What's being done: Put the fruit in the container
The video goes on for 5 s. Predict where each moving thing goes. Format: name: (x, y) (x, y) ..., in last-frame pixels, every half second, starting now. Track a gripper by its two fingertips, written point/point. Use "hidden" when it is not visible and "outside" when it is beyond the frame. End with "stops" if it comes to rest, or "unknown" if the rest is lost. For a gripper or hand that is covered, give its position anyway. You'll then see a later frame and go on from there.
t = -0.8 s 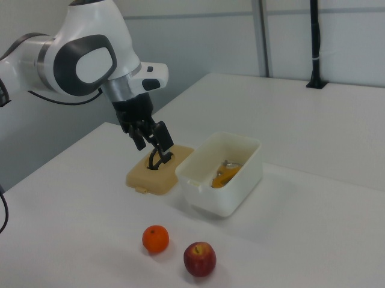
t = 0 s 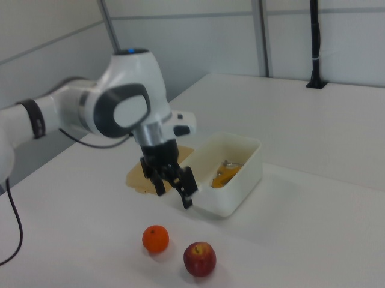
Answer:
red apple: (200, 259) (200, 259) (202, 241) (206, 200) (211, 191) (215, 186) stops
orange: (156, 239) (156, 239) (156, 239) (156, 239) (156, 239) (156, 239) (156, 239) (156, 239) (160, 228) (181, 179) (201, 156)
gripper: (188, 206)/(163, 195) (209, 254)/(183, 245) (209, 273)/(185, 265) (215, 218)/(192, 213) (222, 166)/(201, 162) (224, 165)/(201, 159) (176, 204)/(149, 201) (168, 237)/(140, 235) (166, 239)/(144, 238) (181, 179)/(161, 176) (208, 154)/(191, 146)

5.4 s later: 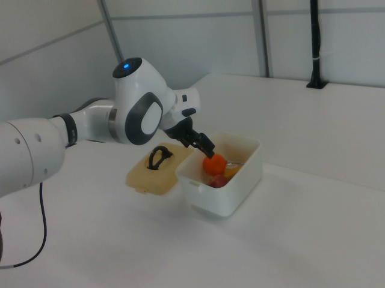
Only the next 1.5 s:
orange: (214, 164) (219, 162) (224, 159) (229, 157)
gripper: (212, 154)/(190, 145) (189, 178)/(166, 170) (171, 176)/(147, 164) (166, 176)/(141, 165)

